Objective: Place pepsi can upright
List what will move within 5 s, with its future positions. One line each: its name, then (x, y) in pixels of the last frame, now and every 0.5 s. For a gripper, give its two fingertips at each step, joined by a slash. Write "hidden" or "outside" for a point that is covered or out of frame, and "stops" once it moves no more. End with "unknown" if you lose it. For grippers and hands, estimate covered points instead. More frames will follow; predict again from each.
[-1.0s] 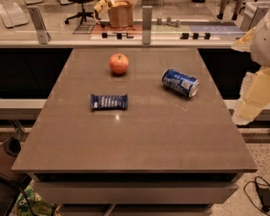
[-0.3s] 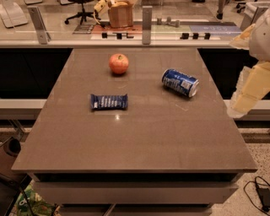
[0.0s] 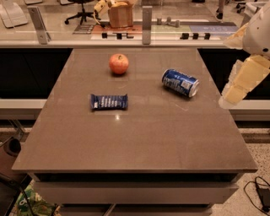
robot gripper with yellow fingers: (224, 105)/(224, 43) (211, 90)/(219, 41) (194, 75)/(210, 39) (182, 68)/(199, 38) (175, 68)/(192, 41) (171, 73)/(188, 47) (169, 77)/(184, 52) (166, 82)/(181, 57) (161, 86)/(176, 63) (158, 87)/(174, 66) (158, 86)/(173, 69)

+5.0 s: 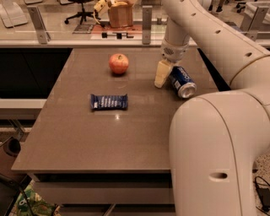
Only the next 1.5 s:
blue pepsi can: (183, 82) (184, 83) (190, 87) (197, 88)
robot gripper with yellow fingers: (158, 86)/(173, 69) (159, 84)/(172, 71) (161, 81)/(171, 72) (155, 86)/(173, 67)

